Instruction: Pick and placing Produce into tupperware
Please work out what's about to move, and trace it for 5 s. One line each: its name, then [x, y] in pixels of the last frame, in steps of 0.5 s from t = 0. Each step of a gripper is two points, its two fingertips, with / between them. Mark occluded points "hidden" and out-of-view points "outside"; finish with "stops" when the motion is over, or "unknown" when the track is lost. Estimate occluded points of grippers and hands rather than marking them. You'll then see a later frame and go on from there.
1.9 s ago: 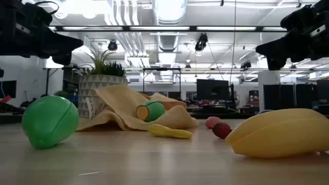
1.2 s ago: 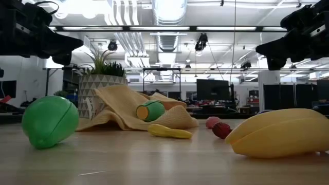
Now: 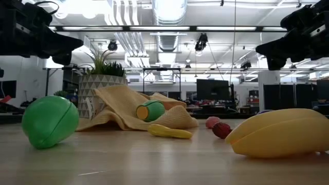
robot's left gripper: [80, 48]/[80, 48] [80, 48]/[80, 48] [80, 48]/[80, 48] [80, 48]/[80, 48] [80, 48]/[80, 48] [80, 48]/[80, 48] [80, 48]/[80, 48] [80, 48]/[80, 48] [80, 42]/[80, 42] [85, 32]/[85, 32] [93, 17]/[90, 13]
robot's right gripper: [256, 50]/[256, 50] [256, 50]/[256, 50] [256, 50]/[256, 50] [256, 50]/[256, 50] [256, 50]/[256, 50] [256, 50]/[256, 50] [256, 50]/[256, 50] [256, 50]/[256, 50] [256, 49]/[256, 49] [255, 32]/[253, 33] [258, 10]/[250, 19]

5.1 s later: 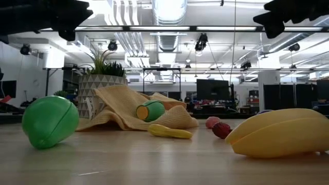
robot's left gripper: [93, 18]/[91, 14] [95, 23]/[93, 19] [96, 23]/[94, 18] [96, 23]/[94, 19] [96, 24]/[94, 20] [96, 24]/[94, 20] [96, 24]/[94, 20] [96, 24]/[94, 19] [96, 22]/[94, 17] [98, 27]/[96, 22] [101, 29]/[99, 25]
robot's right gripper: [263, 10]/[253, 21] [272, 31]/[260, 42] [275, 58]/[263, 67] [246, 13]/[236, 22] [272, 17]/[263, 28] outside [259, 39]/[252, 46] [256, 44]/[250, 51] [255, 25]/[249, 34] [312, 51]/[300, 59] [317, 87]/[308, 88]

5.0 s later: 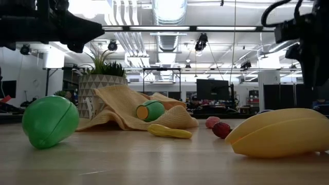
red toy strawberry: hidden hidden hidden hidden hidden [283, 92] [269, 27] hidden hidden hidden hidden
robot's right gripper: [317, 87]/[308, 88] [310, 109]/[301, 105] [310, 117]/[299, 113] [308, 119]/[301, 116] [307, 118]/[307, 118] [289, 98]/[289, 98] [299, 20]/[299, 20] outside outside outside outside

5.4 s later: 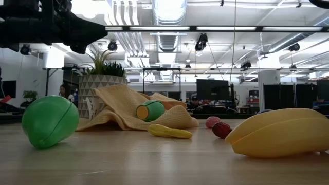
robot's right gripper: outside outside outside outside outside/[287, 13] [278, 28]/[268, 47] [273, 65]/[280, 75] [274, 101]/[281, 100] [268, 121]/[275, 116] [270, 132]/[274, 124] [272, 132]/[275, 126]

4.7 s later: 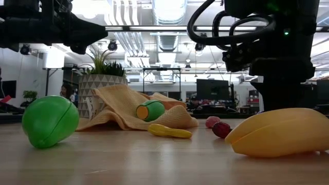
purple toy eggplant: [277, 121] [277, 121] [278, 120] [277, 116] [268, 97] [260, 60] [269, 12] hidden hidden hidden hidden
robot's right gripper: [270, 133]/[275, 124] [273, 132]/[275, 126] [273, 130]/[273, 126] [273, 125]/[273, 122] [260, 105]/[261, 105] [247, 63]/[248, 67] [258, 6]/[255, 17] outside outside outside outside

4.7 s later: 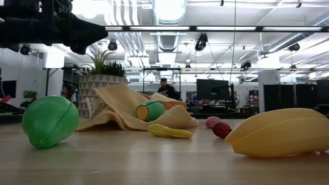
robot's right gripper: outside outside outside outside outside outside outside outside [261, 57]/[257, 58] [226, 70]/[218, 72] [219, 98]/[209, 98]

